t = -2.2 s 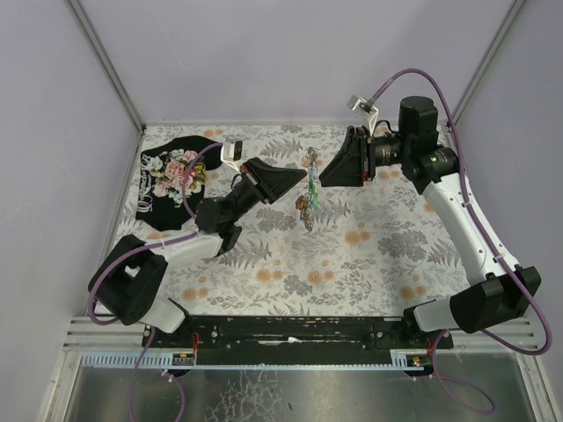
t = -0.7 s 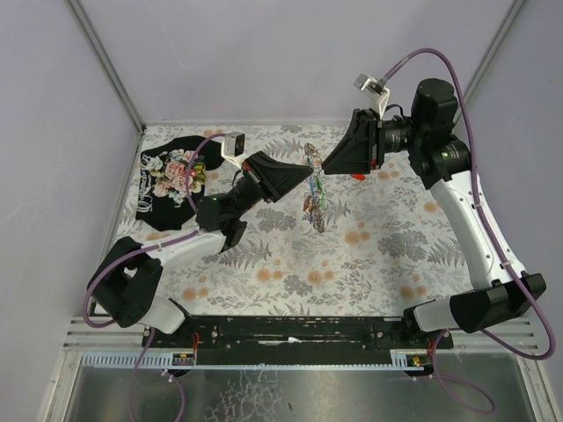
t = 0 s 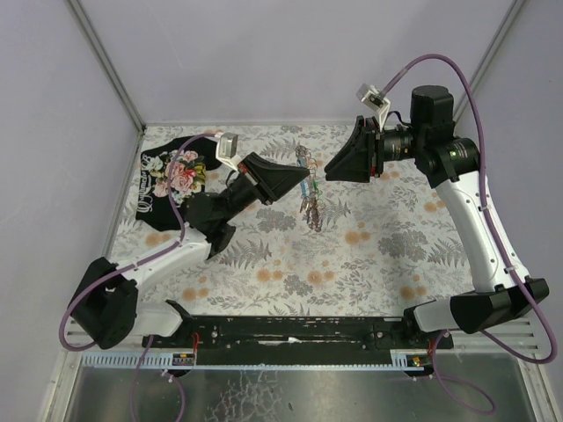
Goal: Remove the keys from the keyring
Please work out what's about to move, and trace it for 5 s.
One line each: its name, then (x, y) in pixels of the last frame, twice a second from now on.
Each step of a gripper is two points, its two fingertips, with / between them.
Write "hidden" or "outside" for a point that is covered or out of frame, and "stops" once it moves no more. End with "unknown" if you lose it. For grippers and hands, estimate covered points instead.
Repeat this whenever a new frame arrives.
large metal keyring with blue handle and tagged keys: (309, 187) (308, 184) (310, 183) (311, 183) (313, 183) (314, 184) (314, 185) (313, 185) (307, 181) (307, 177) (306, 174)
robot's left gripper: (307, 168)/(307, 168) (309, 169)/(309, 169) (313, 168)/(313, 168) (312, 168)/(312, 168) (313, 168)/(314, 168) (309, 164)/(309, 164) (312, 167)/(312, 167) (313, 168)/(313, 168) (309, 167)/(310, 167) (309, 156)/(309, 156) (305, 156)/(305, 156)
robot's right gripper: (326, 176)/(325, 169) (319, 188)/(321, 177) (318, 200)/(323, 186) (317, 201)/(322, 188) (327, 189)/(329, 180) (323, 189)/(323, 183) (321, 186)/(320, 180) (325, 184)/(320, 177) (322, 182)/(328, 166) (318, 198)/(326, 184) (318, 191)/(325, 180)

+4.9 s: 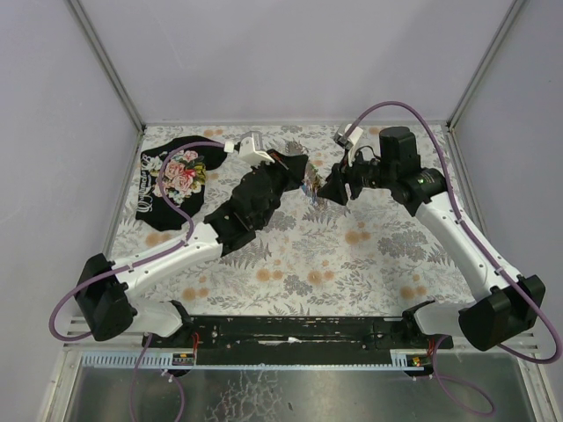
large metal keyring with blue handle and tagged keys: (306, 174) (307, 172) (308, 169) (312, 167) (315, 166) (314, 172) (310, 178) (308, 178) (311, 183) (316, 191) (317, 197)
robot's left gripper: (305, 156)/(306, 156) (307, 154)/(307, 154) (307, 153)/(308, 153) (307, 147)/(307, 147) (315, 148)/(315, 147) (308, 152)/(308, 152) (297, 166)/(297, 166) (280, 167)/(281, 167) (286, 187)/(289, 186) (290, 199)/(295, 208) (302, 200)/(304, 207)
robot's right gripper: (318, 192)/(326, 180) (314, 192)/(321, 182) (311, 210)/(322, 194) (308, 201)/(317, 182) (315, 184)/(319, 177) (322, 178)/(323, 175) (325, 185)/(326, 182) (327, 186)/(328, 183) (328, 189)/(329, 186) (332, 198)/(333, 195) (332, 205)/(333, 203)

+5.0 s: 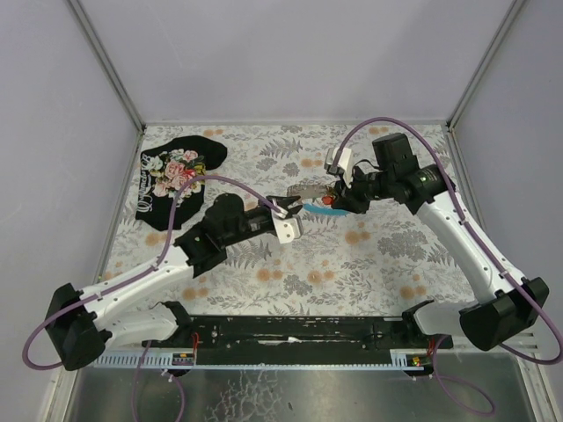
robot's left gripper: (303, 200)/(304, 206) (302, 189)/(304, 195) (307, 184)/(309, 190) (306, 190)/(307, 196) (309, 192)/(310, 197) (307, 189)/(308, 193) (307, 193)/(307, 194) (305, 197)/(305, 198) (300, 201)/(300, 207) (305, 200)/(306, 206) (304, 194)/(305, 200)

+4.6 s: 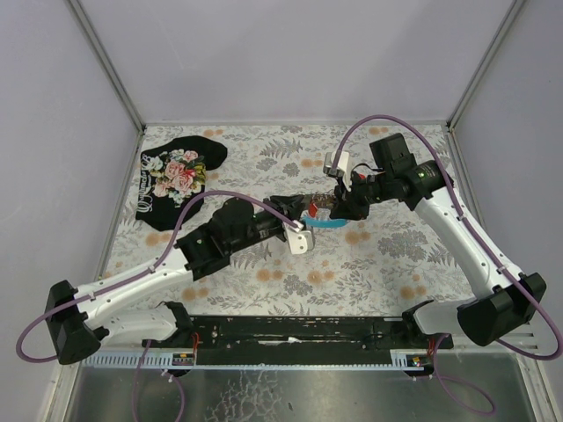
robot's left gripper: (306, 199)/(307, 205) (304, 194)/(305, 199) (304, 197)/(304, 198) (302, 198)/(302, 198) (300, 204)/(300, 205) (297, 205)/(299, 215) (290, 207)/(296, 220) (279, 189)/(285, 196) (299, 212)/(303, 209) (298, 212)/(302, 203) (298, 213)/(301, 203)

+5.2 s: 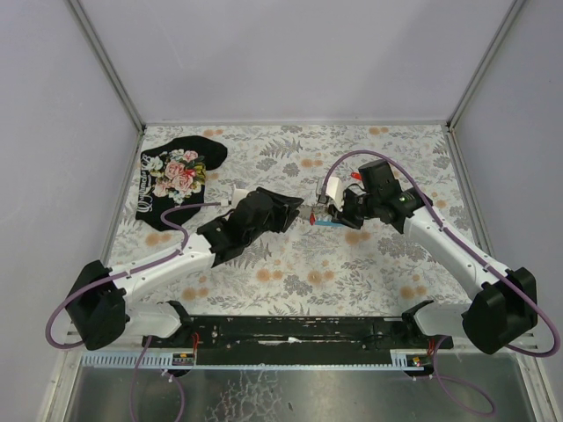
large metal keyring with blue handle and tagged keys: (324, 215) (325, 216) (325, 216) (325, 217) (324, 219) (323, 220) (323, 220) (322, 220) (298, 228) (279, 234) (277, 234)
robot's left gripper: (299, 211)/(302, 201) (301, 210)/(303, 203) (302, 210)/(303, 205) (302, 210)/(303, 209) (302, 212)/(302, 211) (300, 214)/(300, 213) (300, 214)/(300, 213) (300, 213)/(300, 213) (294, 205)/(294, 204) (291, 203)/(292, 202) (282, 223)/(287, 222)
robot's right gripper: (332, 220)/(333, 217) (331, 221)/(331, 219) (331, 221)/(331, 218) (331, 222)/(332, 220) (331, 223)/(331, 221) (330, 224)/(331, 221) (330, 224)/(331, 222) (330, 225)/(331, 222) (323, 229)/(325, 221) (315, 241)/(317, 227) (311, 246)/(312, 239)

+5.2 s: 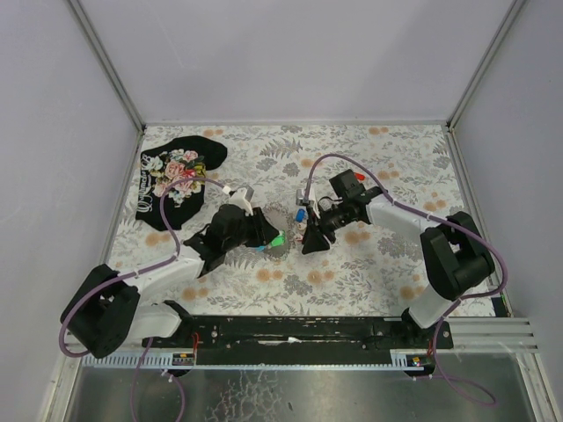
large metal keyring with blue handle and tagged keys: (276, 232) (275, 234) (274, 235) (274, 235) (274, 235) (274, 235) (272, 235) (271, 235) (274, 237) (280, 240) (283, 243)
robot's left gripper: (271, 232)/(278, 232) (238, 237)/(257, 231) (230, 237)/(250, 229) (230, 237)/(249, 229) (230, 236)/(249, 228) (230, 236)/(249, 228) (240, 239)/(257, 233) (251, 241)/(261, 239) (262, 230)/(271, 232) (269, 228)/(279, 238) (268, 224)/(277, 233)
robot's right gripper: (303, 252)/(303, 243) (288, 240)/(286, 235) (288, 242)/(287, 238) (284, 239)/(282, 234) (287, 238)/(285, 232) (288, 238)/(287, 236) (285, 233)/(285, 233) (285, 230)/(285, 230) stops

